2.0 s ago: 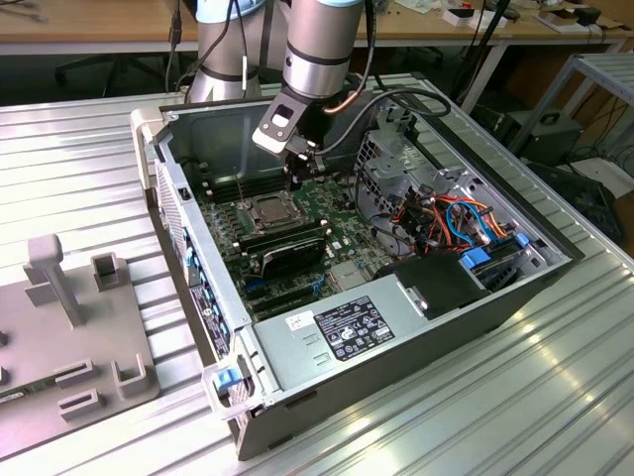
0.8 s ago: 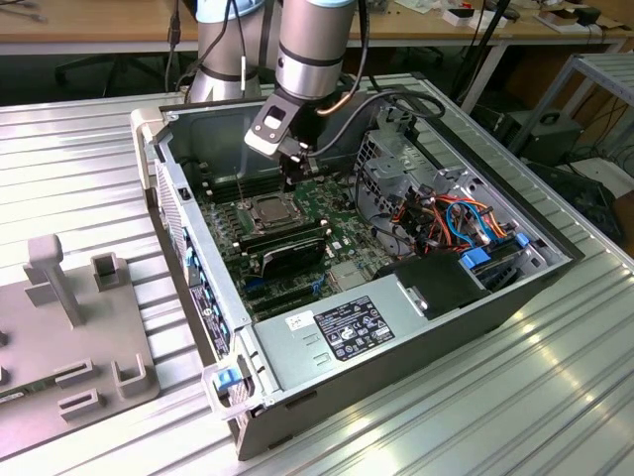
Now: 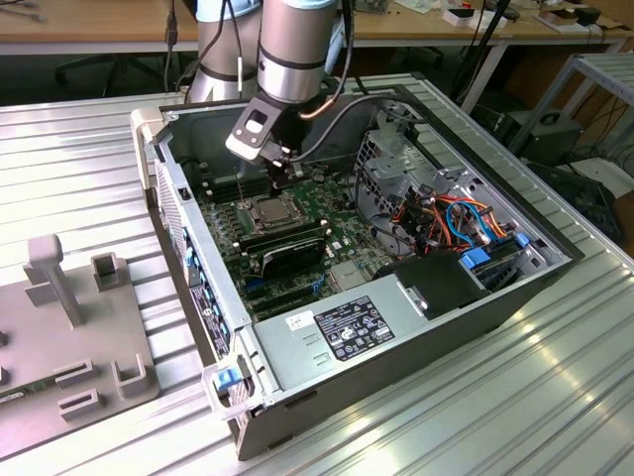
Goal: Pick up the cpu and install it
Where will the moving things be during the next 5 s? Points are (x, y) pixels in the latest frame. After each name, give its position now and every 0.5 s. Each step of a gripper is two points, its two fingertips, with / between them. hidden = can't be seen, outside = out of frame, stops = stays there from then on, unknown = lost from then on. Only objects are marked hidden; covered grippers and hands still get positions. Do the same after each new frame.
gripper: (275, 192)/(275, 192) (270, 195)/(270, 194) (265, 197)/(265, 197) (261, 201)/(261, 200) (260, 202)/(260, 202) stops

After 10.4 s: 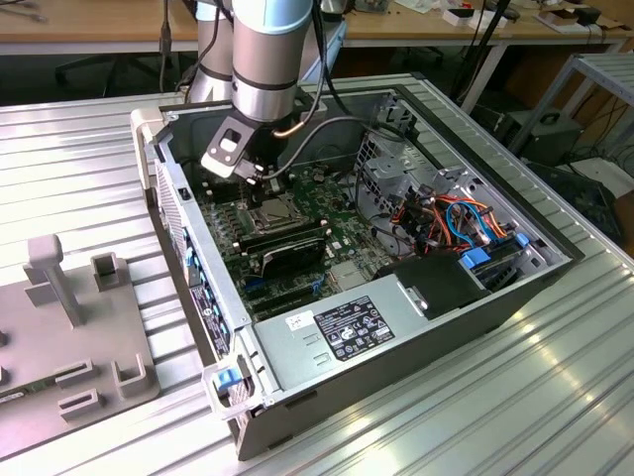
gripper: (256, 204)/(256, 204) (256, 201)/(256, 201) (256, 201)/(256, 201) (261, 200)/(261, 200) (270, 198)/(270, 198) (277, 196)/(277, 196) stops

